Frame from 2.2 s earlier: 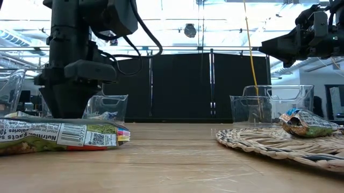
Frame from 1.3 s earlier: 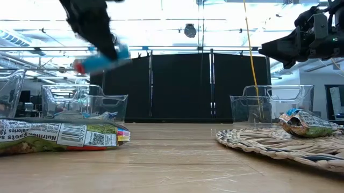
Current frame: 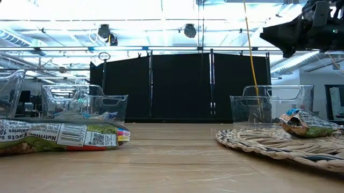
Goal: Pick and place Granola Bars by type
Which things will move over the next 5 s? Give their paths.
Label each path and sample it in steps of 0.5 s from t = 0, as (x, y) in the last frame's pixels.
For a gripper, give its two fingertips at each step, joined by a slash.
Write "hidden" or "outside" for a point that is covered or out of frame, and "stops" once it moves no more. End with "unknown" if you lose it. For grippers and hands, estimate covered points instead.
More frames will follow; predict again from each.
green and red granola bar: (60, 136) (60, 136) (60, 136) (60, 136) (60, 136) (60, 136) (60, 136) (60, 136) (64, 134) (79, 129) (89, 127)
light blue and red granola bar: hidden hidden hidden hidden hidden hidden hidden hidden (74, 126) (91, 126) (102, 126)
robot's left gripper: outside outside outside outside (55, 42)/(58, 39) (92, 92)/(92, 91) (58, 48)/(57, 47) (31, 91)/(30, 91) (22, 154)/(22, 154) (73, 144)/(73, 144) (77, 134)/(77, 134)

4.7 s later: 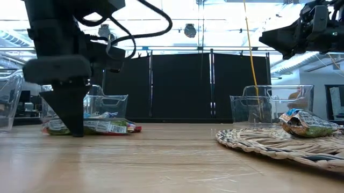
green and red granola bar: (88, 127) (89, 127) (89, 127) (89, 127) (90, 124) (95, 113) (93, 80) (75, 30) (29, 38) (2, 42) hidden
robot's left gripper: (76, 140)/(76, 140) (91, 116)/(91, 116) (97, 114)/(95, 118) (102, 114)/(99, 122) (97, 126)/(94, 133) (98, 124)/(97, 125) (113, 86)/(113, 86) (91, 20)/(91, 20) (16, 28)/(16, 27) outside outside

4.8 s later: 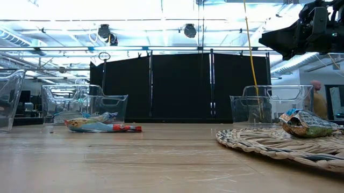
light blue and red granola bar: (102, 126) (102, 126) (102, 126) (102, 126) (102, 126) (102, 126) (101, 126) (100, 125) (92, 118) (54, 81) (15, 55)
robot's left gripper: outside outside outside outside outside/(4, 79) (76, 59)/(80, 57) (89, 109)/(92, 114) (90, 128)/(91, 133) (91, 123)/(91, 123) (81, 48)/(81, 48) outside

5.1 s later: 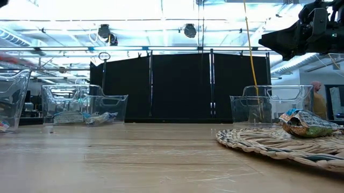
light blue and red granola bar: (8, 59) hidden (3, 81) hidden hidden hidden hidden hidden hidden hidden hidden
robot's left gripper: outside outside outside outside (59, 34)/(64, 24) (94, 43)/(99, 42) (97, 58)/(97, 56) (83, 47)/(83, 46) (84, 51)/(84, 51) (91, 63)/(91, 63) (91, 65)/(90, 64)
robot's right gripper: (262, 52)/(261, 54) (262, 51)/(261, 54) (262, 51)/(261, 54) (262, 51)/(261, 54) (262, 51)/(261, 54) (262, 51)/(261, 54) (262, 51)/(261, 54) (262, 54)/(261, 57) (262, 57)/(260, 60) stops

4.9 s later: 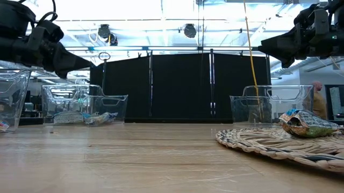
crumpled green granola bar: (309, 123) (309, 123) (309, 123) (309, 123) (309, 123) (309, 124) (309, 125) (310, 124) (270, 51) (257, 53) (243, 54)
robot's left gripper: (91, 65)/(91, 65) (84, 59)/(83, 58) (88, 57)/(87, 56) stops
robot's right gripper: (262, 58)/(260, 61) (262, 59)/(260, 62) (262, 59)/(260, 62) (263, 54)/(261, 60) (280, 22)/(272, 31) (293, 91)/(278, 93) (295, 127)/(281, 126) (291, 127)/(290, 127) (256, 55)/(256, 55) (241, 20)/(241, 20) (239, 50)/(239, 50)

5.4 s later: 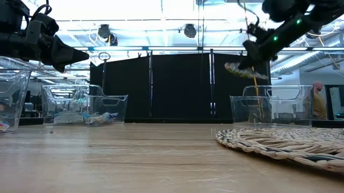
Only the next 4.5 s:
crumpled green granola bar: (245, 71) (252, 86) (257, 90) (257, 90) (257, 100) (257, 119) stops
robot's right gripper: (240, 68)/(240, 68) (250, 88)/(250, 88) (250, 88)/(250, 88) (250, 88)/(250, 88) (251, 88)/(251, 88) (249, 88)/(252, 88) (247, 13)/(242, 19) (328, 19)/(311, 29) outside outside

